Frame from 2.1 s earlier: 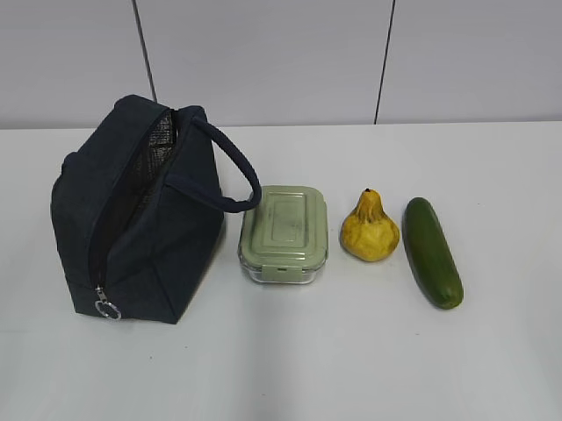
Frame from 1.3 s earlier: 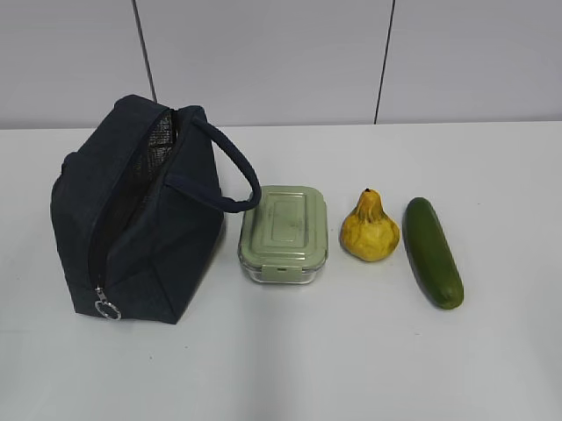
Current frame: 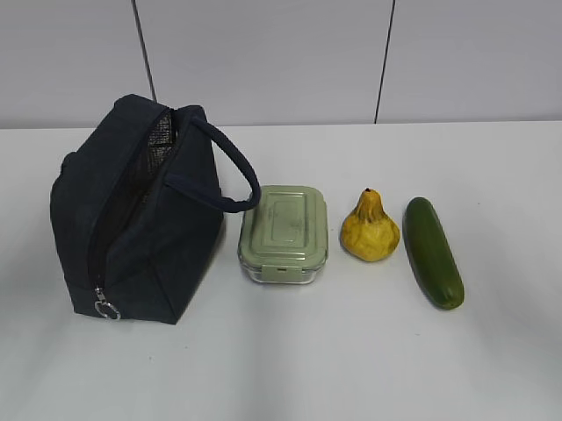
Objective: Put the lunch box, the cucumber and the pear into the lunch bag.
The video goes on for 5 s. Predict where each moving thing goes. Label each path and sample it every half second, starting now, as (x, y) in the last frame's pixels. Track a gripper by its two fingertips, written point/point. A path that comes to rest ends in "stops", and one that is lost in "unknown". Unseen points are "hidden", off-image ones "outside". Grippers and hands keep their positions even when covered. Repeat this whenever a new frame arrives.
green cucumber: (433, 253) (433, 253) (433, 253) (433, 253) (433, 253) (433, 254) (437, 248) (397, 170) (258, 82) (117, 94) (152, 162)
robot's left gripper: outside (52, 184)/(79, 188) (61, 190)/(89, 194) (84, 202)/(84, 202) stops
robot's right gripper: outside (499, 243)/(538, 232) (484, 235)/(521, 225) (443, 217)/(478, 210) (428, 200)/(466, 192) (412, 220)/(449, 217) (408, 241)/(441, 240) (408, 151)/(440, 149) outside/(222, 8) (98, 54)/(129, 61) (125, 66)/(166, 70)

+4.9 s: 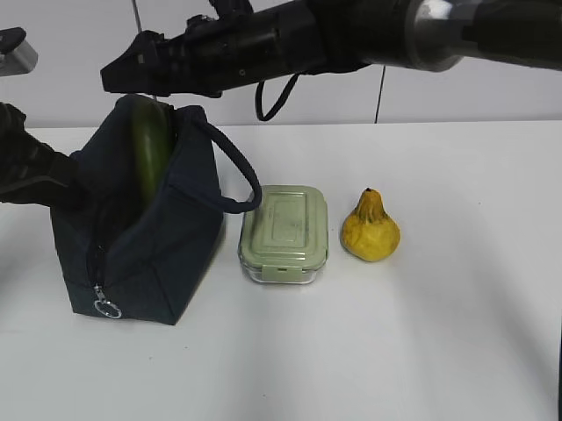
yellow pear: (370, 227) (370, 227) (370, 227) (370, 227) (369, 225) (247, 76) (199, 139) (179, 193) hidden (140, 209) hidden
robot's right gripper: (112, 76)/(154, 79) (298, 86)/(333, 82) (347, 180)/(384, 173) (346, 208)/(381, 202) (359, 209)/(369, 207) (276, 48)/(285, 50) (109, 97)/(119, 97) (169, 177)/(187, 171) (176, 101)/(206, 97) (297, 155)/(317, 166) (317, 210)/(345, 231)

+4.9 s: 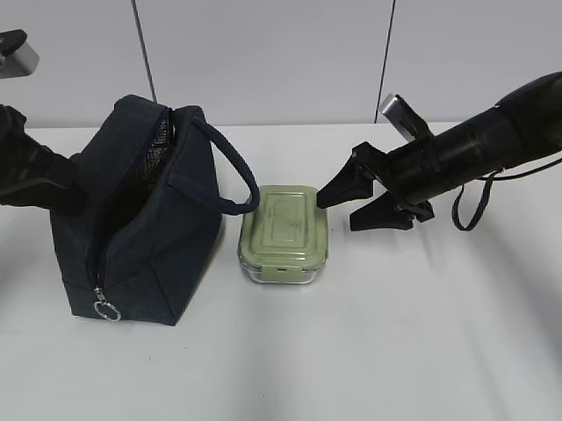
green-lidded lunch box: (284, 234) (280, 235) (277, 236) (274, 237) (304, 163) (185, 60) (155, 93) (157, 121) (160, 147) (163, 172) (153, 191)
robot's right gripper: (319, 201)/(347, 221) (307, 210)/(332, 233) (295, 215)/(319, 237) (293, 229)/(306, 243) (324, 168)/(336, 181) (211, 23)/(229, 36) (169, 86)/(190, 88) (205, 165)/(220, 154) (209, 205)/(225, 189) (179, 162)/(200, 151) (137, 191)/(161, 182)

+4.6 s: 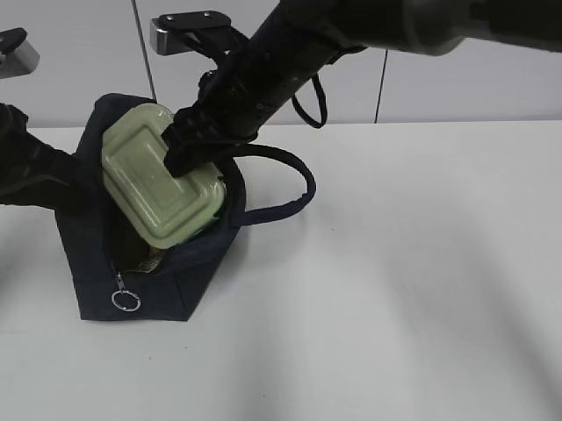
dark blue lunch bag: (149, 210) (145, 214) (141, 218) (140, 218) (172, 215) (224, 203) (243, 201) (248, 205) stops
green-lidded lunch box: (163, 175) (152, 193) (141, 211) (140, 215) (169, 211) (218, 200) (241, 200) (250, 205) stops
yellow pear: hidden hidden hidden (169, 198) hidden hidden hidden (279, 189) stops
robot's left gripper: (89, 204)/(89, 204) (90, 208)/(90, 208) (91, 208)/(91, 208) (91, 208)/(91, 208) (116, 213)/(116, 213) (175, 188)/(175, 188) (193, 198)/(197, 198) (178, 177)/(202, 180) (146, 118)/(171, 125) (110, 211)/(135, 227) (115, 207)/(140, 223)
robot's right gripper: (173, 164)/(194, 154) (137, 194)/(162, 184) (139, 120)/(181, 106) (164, 170)/(200, 159) (221, 155)/(221, 155) (290, 142)/(290, 142) (304, 159)/(308, 157) (291, 104)/(328, 93) (290, 172)/(331, 153) (289, 303)/(319, 271) (237, 350)/(251, 323)

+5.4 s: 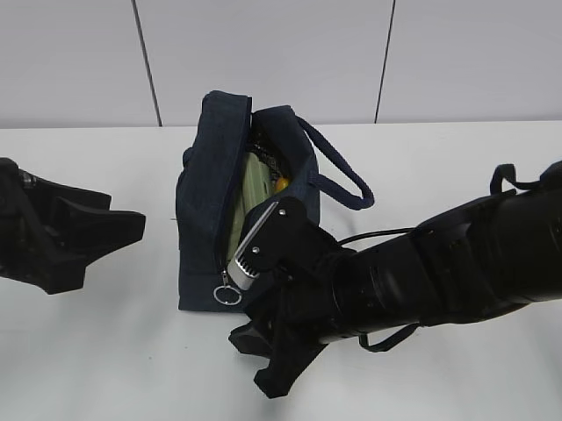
robot's right gripper: (231, 346)/(244, 321) (224, 349)/(239, 326) (278, 342)/(294, 322) (241, 331)/(257, 310) (239, 315)/(257, 298) (229, 309)/(246, 292) (224, 320)/(240, 303) (212, 318)/(227, 301) (213, 324)/(228, 307) (210, 320)/(225, 304) (219, 312)/(220, 312)

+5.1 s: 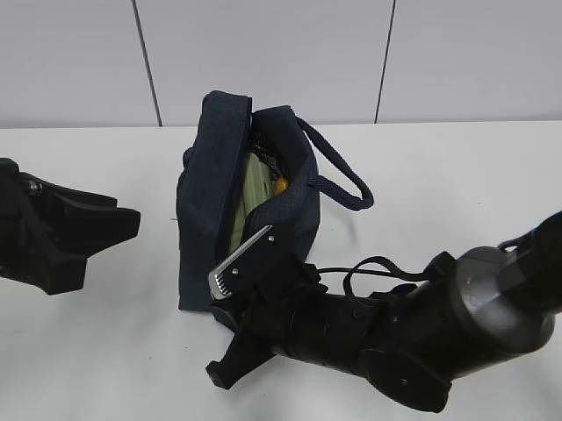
dark blue lunch bag: (248, 205) (248, 205) (248, 205) (249, 205) (247, 205) (248, 205) (248, 208) (241, 224) (231, 245) stops
green-lidded lunch box: (250, 205) (250, 205) (250, 205) (250, 205) (250, 205) (250, 205) (250, 205) hidden hidden (232, 235) (232, 235)
robot's left gripper: (122, 210)/(139, 221) (122, 210)/(139, 221) (123, 203)/(139, 211) (123, 198)/(140, 203) (170, 293)/(182, 305) (188, 253)/(200, 265) (212, 254)/(214, 256) (210, 295)/(211, 296) (187, 315)/(188, 316) stops
robot's right gripper: (219, 311)/(220, 311) (223, 311)/(223, 310) (234, 306)/(234, 306) (239, 258)/(239, 258) (231, 213)/(232, 213) (233, 214)/(233, 214) (235, 216)/(235, 215) (235, 179)/(235, 179) (230, 149)/(230, 149) (203, 214)/(239, 203) (215, 141)/(239, 155)

